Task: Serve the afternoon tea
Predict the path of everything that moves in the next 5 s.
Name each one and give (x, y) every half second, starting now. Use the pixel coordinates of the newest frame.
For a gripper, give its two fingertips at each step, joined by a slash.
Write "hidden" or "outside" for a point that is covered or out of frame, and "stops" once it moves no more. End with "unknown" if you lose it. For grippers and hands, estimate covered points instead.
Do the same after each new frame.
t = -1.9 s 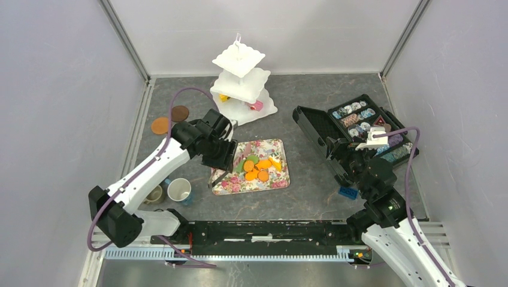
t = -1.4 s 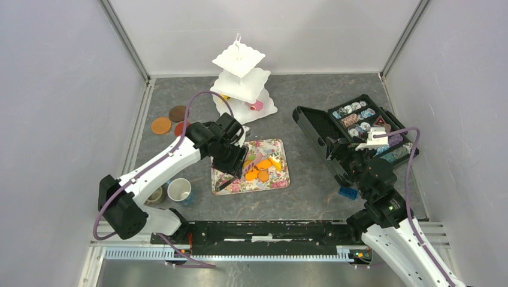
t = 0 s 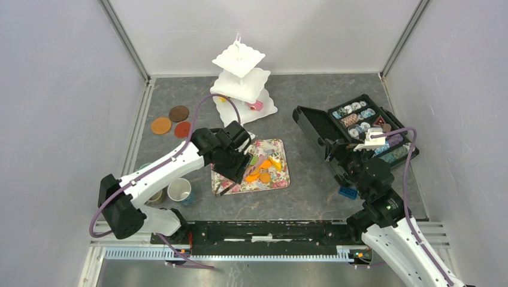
pink-tipped tongs: (241, 176) (230, 173) (228, 176) (228, 175) (236, 156) (230, 135) (224, 123) (228, 121) (226, 120) (222, 122) (216, 151)
green roll cake: hidden (240, 166) (240, 165) (240, 163) (247, 138) (234, 117) (225, 106) (231, 106) stops
robot's left gripper: (228, 176)/(240, 182) (218, 173)/(231, 178) (219, 178)/(229, 182) (220, 177)/(229, 181) (227, 159)/(236, 162) (226, 134)/(234, 135) (219, 129)/(226, 127) (225, 126)/(232, 124) (222, 124)/(233, 121) (216, 127)/(228, 124) (203, 154)/(216, 152)

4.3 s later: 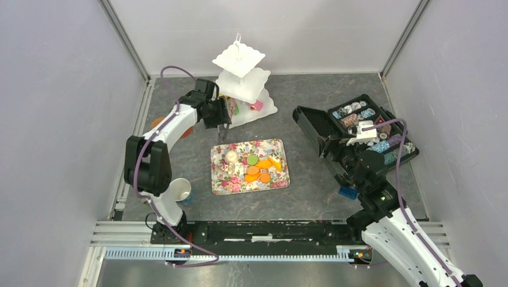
pink-tipped tongs: (225, 120) (218, 138) (214, 175) (220, 190) (224, 186) (222, 182) (222, 177) (224, 171) (225, 166) (245, 140) (250, 125)
cream square cake: (227, 168) (227, 168) (227, 168) (227, 168) (227, 168) (226, 167) (227, 161) (229, 155) (230, 149) hidden hidden
robot's left gripper: (220, 126)/(231, 123) (206, 141)/(219, 138) (205, 182)/(218, 179) (211, 200)/(224, 196) (216, 194)/(229, 190) (215, 191)/(227, 188) (216, 190)/(227, 188) (215, 188)/(225, 186) (218, 171)/(228, 171) (243, 144)/(253, 144) (242, 133)/(251, 132)
robot's right gripper: (319, 136)/(344, 134) (319, 137)/(343, 135) (316, 140)/(340, 137) (315, 141)/(339, 138) (314, 141)/(338, 138) (313, 142)/(337, 139) (312, 142)/(335, 139) (312, 142)/(335, 139) (312, 142)/(335, 139) (314, 142)/(337, 138) (319, 142)/(343, 139)

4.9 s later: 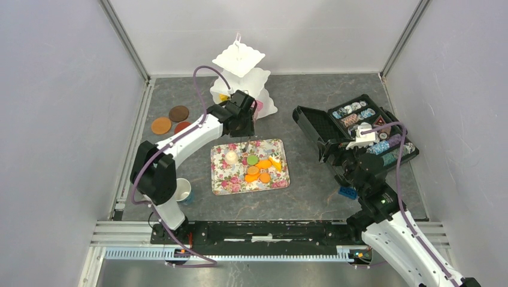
pink-tipped tongs: (250, 126) (248, 121) (248, 121) (248, 121) (241, 131) (228, 153) (224, 163) stops
robot's left gripper: (243, 135)/(252, 134) (244, 128)/(252, 127) (243, 127)/(252, 126) (240, 128)/(253, 126) (234, 131)/(247, 130) (215, 157)/(229, 156) (213, 168)/(226, 167) (212, 170)/(226, 171) (215, 170)/(228, 171) (219, 170)/(226, 171) (218, 166)/(226, 167)

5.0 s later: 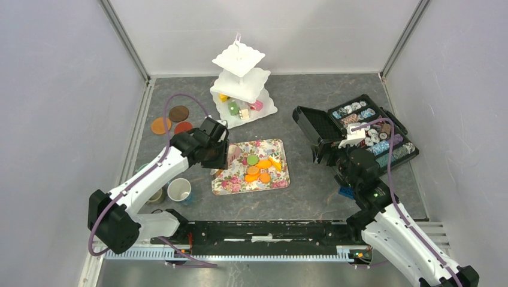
pink-tipped tongs: (225, 162) (222, 142) (217, 112) (219, 99) (221, 95) (223, 94) (223, 95) (217, 97) (216, 124) (250, 162) (265, 175)
round cream pastry: (233, 151) (230, 127) (223, 94) (223, 83) (225, 81) stops
robot's left gripper: (218, 166)/(226, 167) (219, 149)/(227, 150) (210, 112)/(218, 111) (215, 102)/(223, 101) (217, 98)/(224, 97) (215, 100)/(225, 99) (213, 101)/(225, 99) (208, 101)/(220, 99) (207, 129)/(220, 127) (245, 171)/(258, 172) (257, 179)/(271, 179)

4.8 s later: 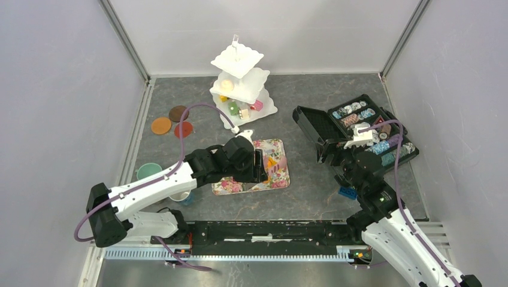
pink-tipped tongs: (264, 174) (269, 175) (272, 174) (272, 171) (271, 168) (270, 167) (273, 152) hidden hidden hidden hidden
robot's left gripper: (254, 177)/(267, 177) (261, 181)/(274, 181) (262, 178)/(275, 178) (262, 175)/(273, 175) (262, 173)/(272, 174) (261, 172)/(270, 173) (262, 159)/(271, 160) (271, 116)/(280, 119) (256, 93)/(265, 95) (251, 92)/(260, 95) (251, 92)/(262, 96)

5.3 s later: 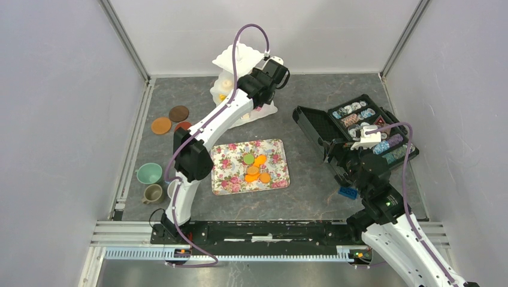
pink-tipped tongs: hidden (267, 100) (255, 128) (245, 158) (245, 176) (244, 176) (243, 175) (240, 171) (231, 145) (221, 105) (218, 71)
round orange biscuit: (253, 170) (253, 170) (253, 170) (253, 170) (253, 170) (253, 169) (252, 169) (250, 163) (242, 132) (230, 88) (223, 55)
robot's left gripper: (252, 92)/(263, 96) (256, 92)/(268, 96) (247, 131)/(257, 135) (233, 171)/(243, 175) (233, 177)/(243, 181) (231, 176)/(242, 180) (232, 177)/(242, 180) (232, 175)/(240, 178) (228, 157)/(237, 160) (209, 96)/(220, 97) (209, 74)/(220, 74)
robot's right gripper: (325, 141)/(350, 140) (324, 141)/(349, 140) (322, 142)/(347, 141) (319, 142)/(344, 140) (319, 142)/(344, 140) (320, 143)/(344, 141) (319, 143)/(343, 141) (319, 143)/(344, 141) (320, 143)/(344, 141) (320, 141)/(344, 139) (319, 133)/(344, 131)

